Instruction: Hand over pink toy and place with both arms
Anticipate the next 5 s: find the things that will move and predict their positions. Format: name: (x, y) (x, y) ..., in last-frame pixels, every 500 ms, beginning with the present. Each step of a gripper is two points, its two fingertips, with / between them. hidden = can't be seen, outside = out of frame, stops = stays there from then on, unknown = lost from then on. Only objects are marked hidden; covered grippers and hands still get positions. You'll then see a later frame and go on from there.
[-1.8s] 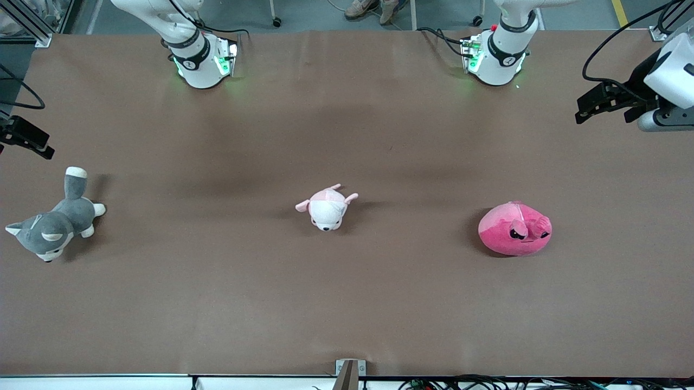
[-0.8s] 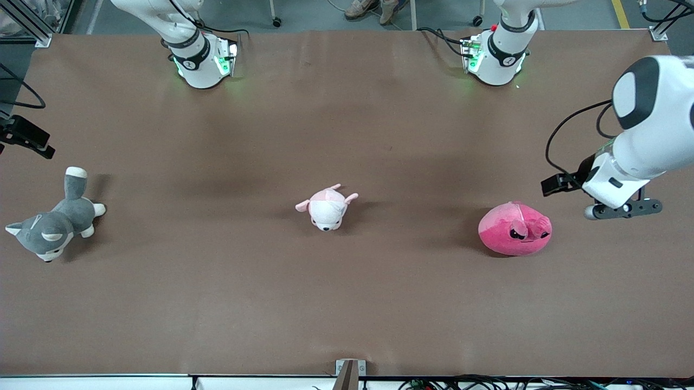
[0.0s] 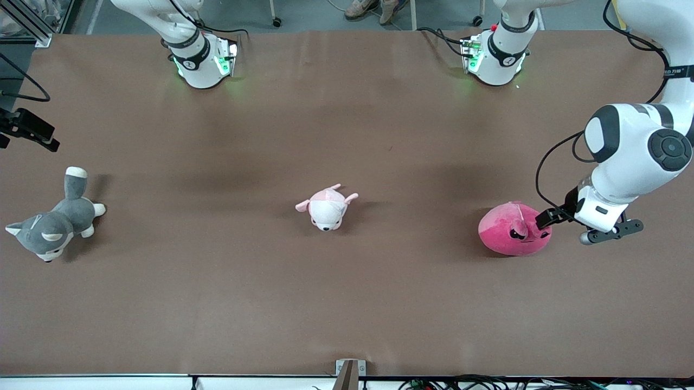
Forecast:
round bright pink plush toy: (515, 229) (516, 229) (504, 229) (487, 230) (458, 221) (408, 196) (367, 177) (327, 166) (301, 159) stops
robot's left gripper: (541, 227)/(568, 219) (539, 229)/(558, 223) (544, 229)/(548, 228) (528, 230)/(531, 229) (484, 211)/(488, 210) (421, 181)/(425, 180) (368, 148)/(371, 147) (324, 142)/(327, 141) (305, 136)/(308, 135) stops
robot's right gripper: (9, 145)/(55, 148) (10, 144)/(56, 147) (8, 145)/(55, 148) (39, 148)/(79, 147) (104, 146)/(130, 137) (189, 134)/(208, 121) (227, 127)/(244, 114) (258, 133)/(276, 121) (269, 150)/(290, 140) (270, 151)/(291, 141) (280, 148)/(284, 146)

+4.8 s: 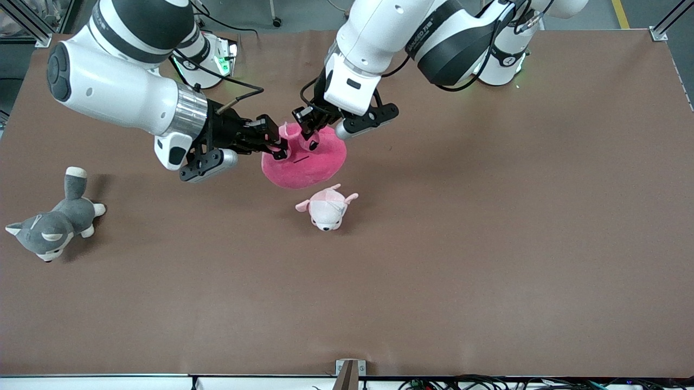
round bright pink plush toy: (304, 157) (290, 166) (291, 156) (216, 182) (184, 201) (182, 207) (183, 211) (191, 215) stops
robot's left gripper: (305, 136)/(308, 135) (305, 138)/(311, 136) (350, 160)/(381, 145) (466, 178)/(504, 158) (554, 184)/(600, 170) (577, 160)/(627, 154) (588, 136)/(635, 132) (581, 133)/(628, 130) (574, 133)/(620, 131) (567, 132)/(613, 131) (567, 132)/(613, 131)
robot's right gripper: (277, 149)/(288, 144) (280, 148)/(284, 146) (277, 142)/(280, 140) (201, 171)/(204, 170) (171, 192)/(174, 191) (151, 203)/(153, 203) (157, 209)/(159, 210) (167, 212)/(168, 212) (173, 214)/(174, 214) (174, 214)/(174, 214) (164, 215)/(165, 215)

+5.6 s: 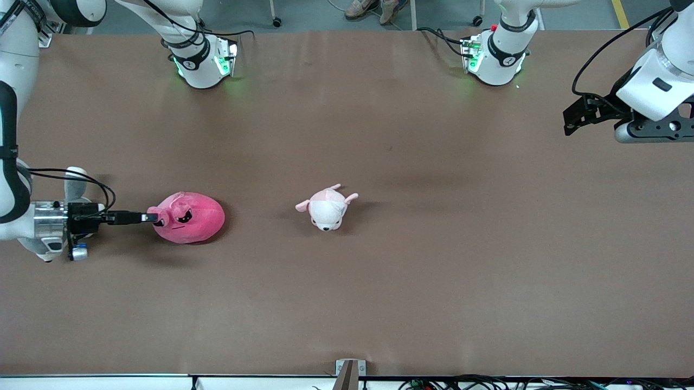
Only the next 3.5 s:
robot's right gripper: (155, 216)/(158, 217) (87, 212)/(105, 210) (35, 181)/(74, 179) outside/(42, 163) outside/(41, 167) outside/(46, 156) (11, 142)/(57, 141) (13, 140)/(60, 140)

